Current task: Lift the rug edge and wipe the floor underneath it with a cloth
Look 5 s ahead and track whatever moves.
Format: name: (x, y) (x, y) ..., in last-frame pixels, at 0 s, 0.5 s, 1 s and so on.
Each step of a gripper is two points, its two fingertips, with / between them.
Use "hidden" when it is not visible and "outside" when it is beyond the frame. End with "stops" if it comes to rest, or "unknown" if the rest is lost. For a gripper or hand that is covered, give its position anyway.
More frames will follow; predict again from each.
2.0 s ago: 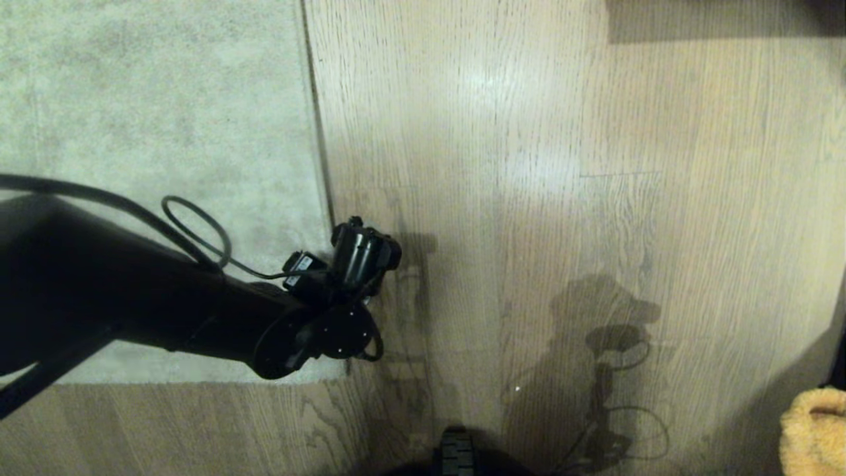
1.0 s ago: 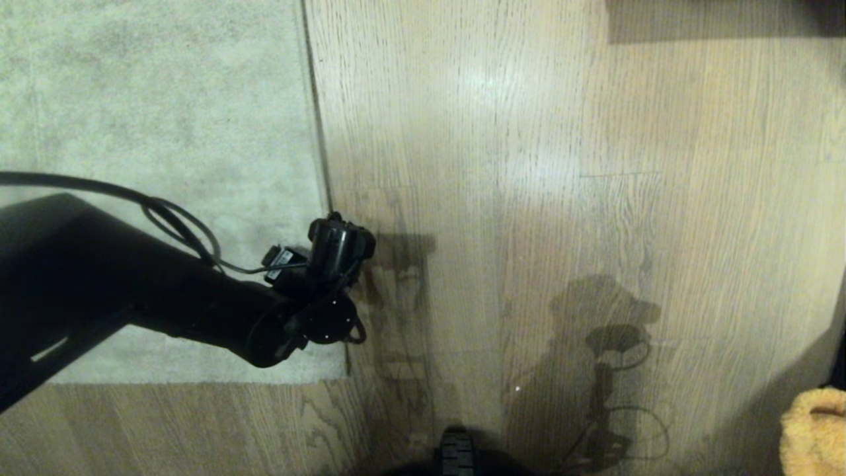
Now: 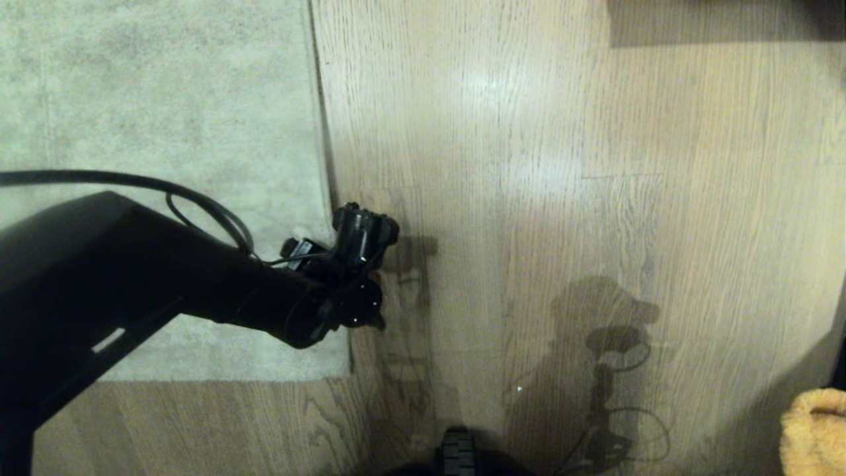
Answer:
light gray rug: (165, 193) (164, 192) (163, 193) (163, 193) (163, 193) (163, 193) (163, 193) (163, 193) (161, 196) (155, 198) (148, 198)
robot's left gripper: (312, 235)/(364, 263) (321, 219)/(375, 247) (294, 219)/(352, 250) (267, 231)/(327, 258) (290, 234)/(349, 260) (280, 262)/(338, 289) (277, 279)/(336, 297) (291, 287)/(348, 303) (259, 291)/(317, 308) (202, 264)/(269, 284) (161, 210)/(244, 238)

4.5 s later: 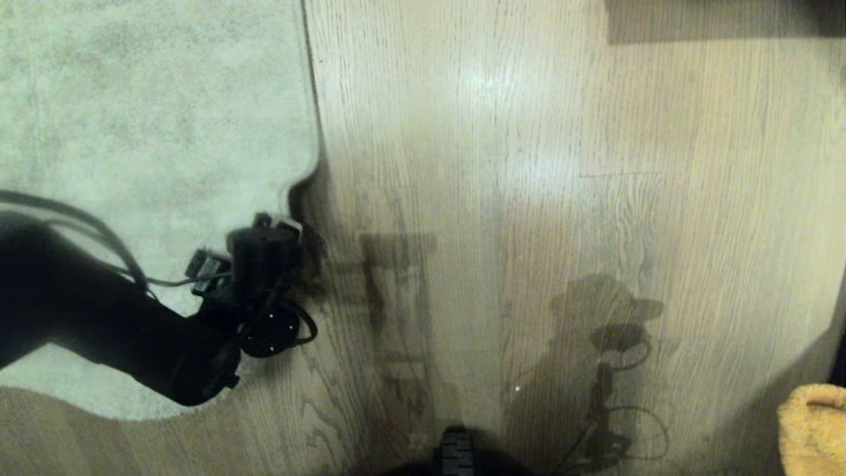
light gray rug: (155, 198) (148, 198) (142, 197) (142, 195) (147, 193) (151, 191) (155, 191) (154, 193) (152, 191) (149, 186) (146, 183)
robot's left gripper: (198, 258)/(265, 278) (162, 212)/(245, 240) (161, 301)/(240, 327) (128, 360)/(208, 385) (136, 343)/(216, 356) (180, 343)/(217, 350) (218, 336)/(225, 337) (216, 331)/(224, 333) (189, 321)/(198, 322) (150, 316)/(159, 316) (128, 308)/(138, 308)

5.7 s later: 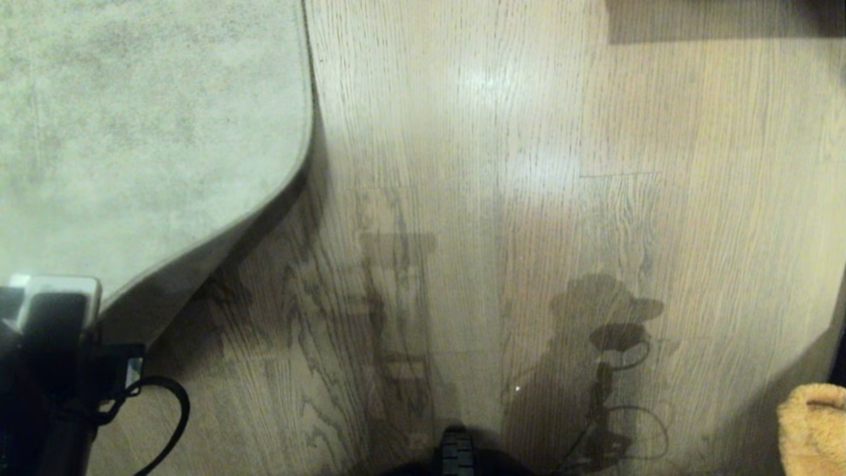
light gray rug: (141, 178) (142, 179) (145, 183) (151, 189) (154, 190) (157, 190) (160, 190) (164, 185) stops
robot's left gripper: (85, 326)/(96, 326) (76, 335)/(87, 335) (76, 338)/(87, 337) (74, 341)/(85, 340) (72, 340)/(83, 340) (70, 326)/(81, 326) (75, 293)/(85, 294) (99, 247)/(108, 248) (109, 232)/(118, 234) (112, 241)/(120, 243) (114, 252)/(122, 254)

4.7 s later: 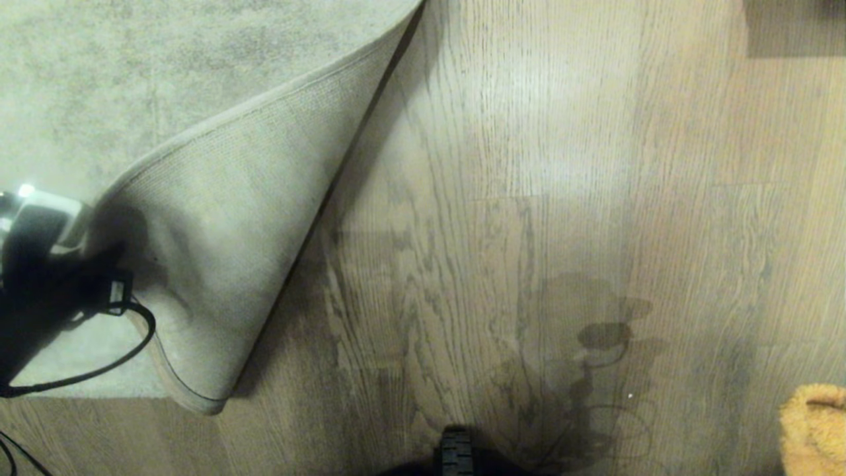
orange cloth: (835, 450) (832, 452) (806, 437) (731, 395) (566, 315) (392, 238) (356, 223) (367, 213) (406, 159) (378, 186) (343, 248)
robot's left gripper: (113, 248)/(121, 250) (113, 254)/(121, 255) (115, 264)/(123, 266) (117, 268)/(125, 270) (121, 270)/(129, 271) (120, 270)/(128, 272) (119, 271)/(127, 272) (119, 271)/(127, 273) (122, 280)/(130, 281) stops
robot's right gripper: outside outside outside (776, 412)/(779, 409) (586, 334)/(588, 331) (394, 259)/(397, 257) (336, 247)/(339, 246) (376, 228)/(379, 227) (430, 175)/(432, 174) (383, 178)/(387, 177) (304, 276)/(307, 274)

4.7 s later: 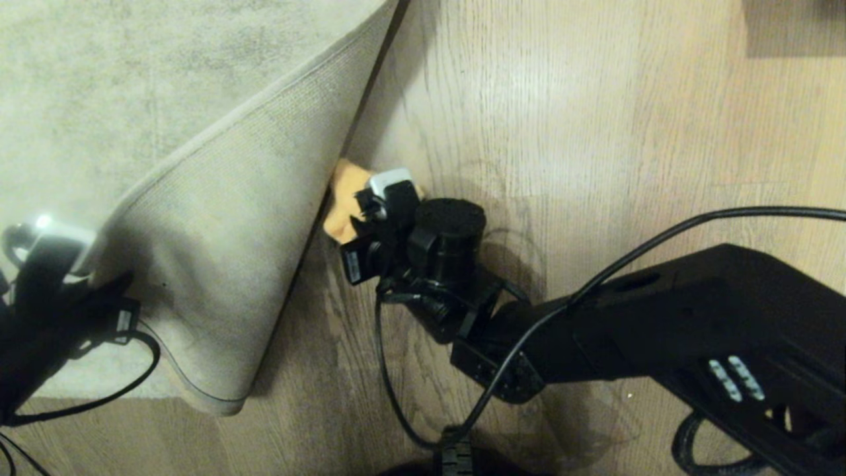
orange cloth: (360, 204) (341, 255) (350, 241) (369, 186) (409, 128) (411, 125) (363, 194) (351, 227) (365, 188) (398, 122) (392, 152)
robot's left gripper: (121, 280)/(129, 281) (121, 284)/(129, 285) (122, 294)/(130, 296) (121, 295)/(129, 296) (119, 294)/(127, 296) (117, 297)/(125, 298) (116, 296)/(124, 298) (119, 308)/(128, 309) (123, 316)/(130, 318) stops
robot's right gripper: (333, 225)/(337, 224) (296, 298)/(300, 296) (330, 266)/(333, 264) (387, 194)/(390, 193) (429, 138)/(432, 138) (424, 119)/(428, 119) (329, 224)/(333, 222) (294, 261)/(297, 259) (369, 204)/(372, 203) (411, 129)/(414, 128) (396, 116)/(400, 116)

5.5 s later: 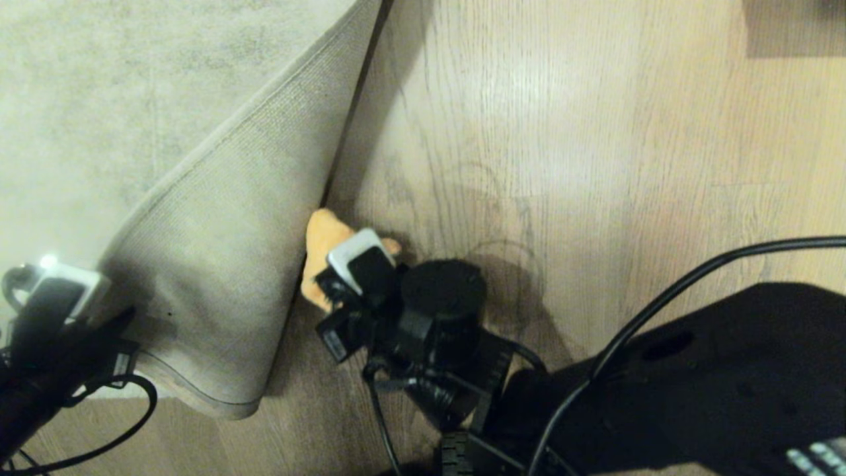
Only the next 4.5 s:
orange cloth: (344, 262) (321, 307) (339, 257) (370, 174) (405, 92) (492, 55) (606, 63) (706, 160) (774, 288) (797, 348)
robot's right gripper: (309, 287)/(313, 285) (287, 351)/(291, 348) (332, 268)/(335, 266) (373, 178)/(376, 178) (399, 102)/(403, 101) (486, 62)/(490, 61) (604, 54)/(607, 53) (732, 158)/(736, 157) (790, 311)/(794, 311) (845, 431)/outside

